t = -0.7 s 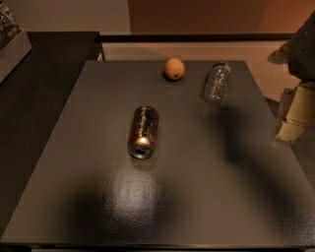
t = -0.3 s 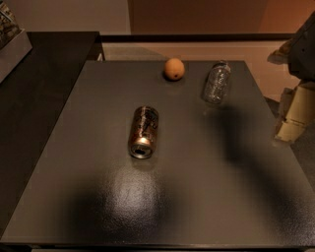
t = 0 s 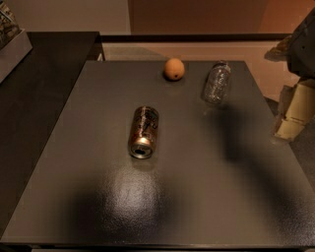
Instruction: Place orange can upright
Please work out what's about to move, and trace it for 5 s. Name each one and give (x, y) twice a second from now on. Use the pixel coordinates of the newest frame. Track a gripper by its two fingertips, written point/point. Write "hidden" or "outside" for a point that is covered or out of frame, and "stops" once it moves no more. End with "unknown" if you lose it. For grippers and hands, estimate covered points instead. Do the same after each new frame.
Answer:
robot gripper: (265, 57)/(274, 142) (232, 53)/(254, 137) (194, 53)/(232, 131) (159, 59)/(213, 127) (130, 74)/(199, 127) (118, 91)/(194, 130) (106, 109)/(190, 133) (106, 121)/(188, 140) (115, 132)/(175, 145) (125, 139)/(162, 147) (127, 138)/(158, 147)

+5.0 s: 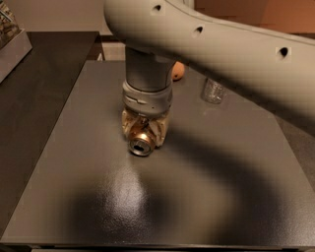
orange can: (144, 130) (145, 115) (145, 101) (148, 104) (147, 105) (145, 106) (140, 104) (140, 106) (141, 110) (143, 113) (144, 114)
robot gripper: (127, 138)/(158, 147) (126, 117)/(153, 133) (125, 96)/(147, 119) (132, 96)/(143, 120) (132, 95)/(137, 118) (130, 94)/(130, 114) (128, 92)/(127, 109) (130, 92)/(127, 111) (132, 95)/(129, 114) (135, 98)/(132, 117) (137, 99)/(134, 119)

